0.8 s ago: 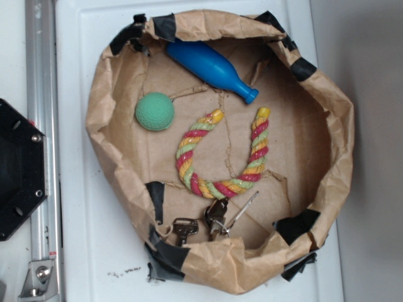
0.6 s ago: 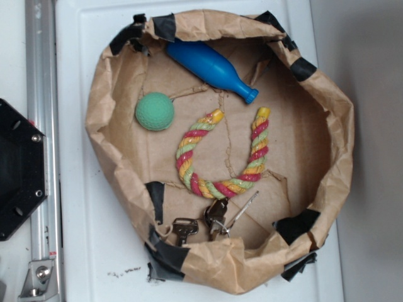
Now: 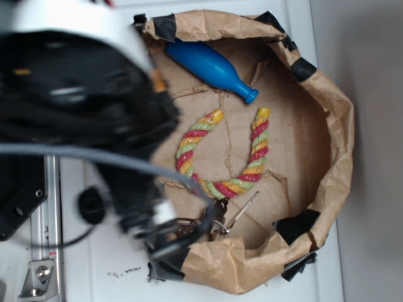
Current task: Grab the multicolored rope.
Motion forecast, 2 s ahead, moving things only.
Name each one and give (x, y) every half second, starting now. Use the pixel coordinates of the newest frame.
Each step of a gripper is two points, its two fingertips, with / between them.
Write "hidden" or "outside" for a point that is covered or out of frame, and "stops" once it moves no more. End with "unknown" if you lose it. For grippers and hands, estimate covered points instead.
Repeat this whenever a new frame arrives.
bunch of metal keys: (211, 223) (211, 223) (211, 223) (206, 223) (199, 225)
robot's right gripper: (117, 139)/(142, 222) (259, 150)/(283, 208) (249, 170)/(264, 222) (223, 184)/(234, 224) (230, 184)/(235, 212)

